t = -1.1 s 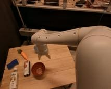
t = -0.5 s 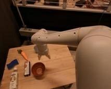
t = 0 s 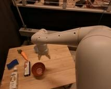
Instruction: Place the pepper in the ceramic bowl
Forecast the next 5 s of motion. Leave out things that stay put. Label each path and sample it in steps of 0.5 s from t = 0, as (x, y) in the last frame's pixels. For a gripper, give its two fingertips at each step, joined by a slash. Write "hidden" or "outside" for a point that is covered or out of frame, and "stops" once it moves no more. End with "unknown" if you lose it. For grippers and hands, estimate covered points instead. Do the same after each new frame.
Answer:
robot's right gripper: (39, 58)/(50, 57) (39, 58)/(50, 57) (38, 58)/(49, 57) (31, 54)/(41, 50) (22, 52)/(31, 47) (18, 52)/(26, 46) (16, 53)/(24, 47) (17, 53)/(25, 48) (18, 55)/(25, 49) (19, 56)/(26, 51) (19, 57)/(25, 52)

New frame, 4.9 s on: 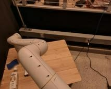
orange toy carrot: hidden hidden hidden hidden hidden (31, 57) (33, 60) (34, 63) (36, 66) (37, 66) (37, 66)
robot's right gripper: (19, 57)/(26, 52) (20, 56)/(25, 53) (20, 56)/(25, 53) (21, 54)/(25, 51) (23, 54)/(28, 50) (26, 57)/(30, 53) (29, 61)/(34, 57) (27, 64)/(36, 57) (29, 65)/(39, 57) (30, 66)/(40, 58) (31, 58)/(42, 52)

